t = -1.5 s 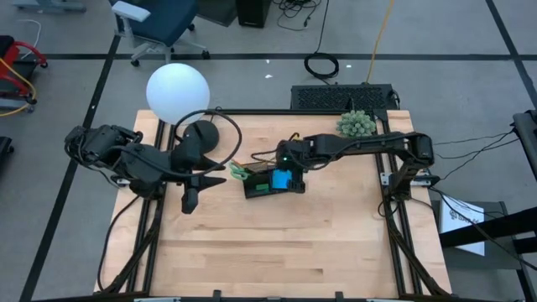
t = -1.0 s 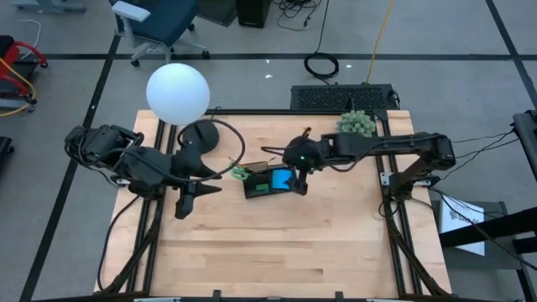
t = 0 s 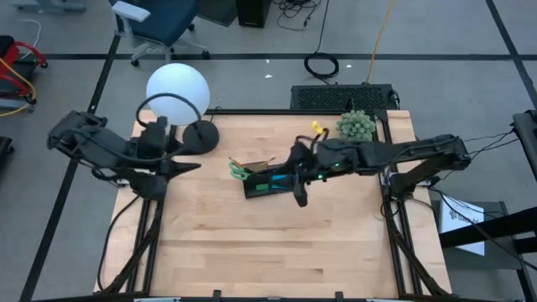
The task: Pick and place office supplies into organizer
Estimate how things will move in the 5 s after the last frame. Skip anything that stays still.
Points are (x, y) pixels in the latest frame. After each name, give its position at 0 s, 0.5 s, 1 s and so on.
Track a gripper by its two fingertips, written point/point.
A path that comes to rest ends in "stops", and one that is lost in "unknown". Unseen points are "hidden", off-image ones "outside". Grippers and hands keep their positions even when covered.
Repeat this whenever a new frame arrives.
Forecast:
robot's left gripper: (202, 154)/(203, 166) (200, 151)/(200, 163) (194, 148)/(193, 159) (184, 145)/(182, 155) (177, 149)/(175, 158) (186, 150)/(184, 157) (198, 150)/(197, 157) (200, 151)/(200, 153) (201, 156)/(201, 157) (204, 162)/(204, 162) (211, 172)/(211, 172)
robot's right gripper: (269, 183)/(270, 175) (279, 147)/(279, 147) (299, 124)/(299, 124) (332, 122)/(332, 122) (369, 127)/(369, 127) (373, 131)/(373, 131) (375, 134)/(375, 134) (374, 139)/(374, 139) (371, 146)/(371, 146) (357, 156)/(357, 156) (341, 171)/(341, 171)

